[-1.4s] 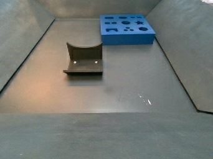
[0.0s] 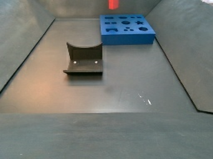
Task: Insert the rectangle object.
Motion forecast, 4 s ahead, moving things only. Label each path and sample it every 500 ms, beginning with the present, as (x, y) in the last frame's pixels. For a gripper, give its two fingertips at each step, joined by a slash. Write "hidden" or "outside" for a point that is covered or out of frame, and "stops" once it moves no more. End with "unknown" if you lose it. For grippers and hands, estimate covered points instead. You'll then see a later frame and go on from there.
red rectangular peg: (113, 2) (114, 2) (114, 3) (113, 4) (112, 5) (110, 7) stops
robot gripper: outside outside outside outside outside (109, 2)/(109, 0) (109, 2)/(109, 0) (110, 4)/(110, 2) (111, 6)/(111, 4)

